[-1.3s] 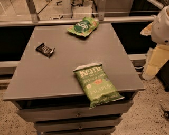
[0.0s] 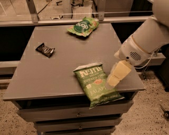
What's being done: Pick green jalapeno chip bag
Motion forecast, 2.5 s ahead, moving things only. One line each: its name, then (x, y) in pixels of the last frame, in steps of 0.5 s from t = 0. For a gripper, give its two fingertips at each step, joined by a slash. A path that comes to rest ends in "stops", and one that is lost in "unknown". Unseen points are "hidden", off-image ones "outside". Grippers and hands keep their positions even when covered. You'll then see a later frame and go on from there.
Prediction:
green Kettle jalapeno chip bag: (97, 84) (97, 84) (97, 84) (94, 79) (89, 65) (86, 56)
robot gripper: (108, 87)/(114, 55) (98, 93)/(104, 68) (94, 92)/(98, 76) (92, 84)/(94, 77) (88, 70)/(90, 63) (85, 60)/(87, 54)

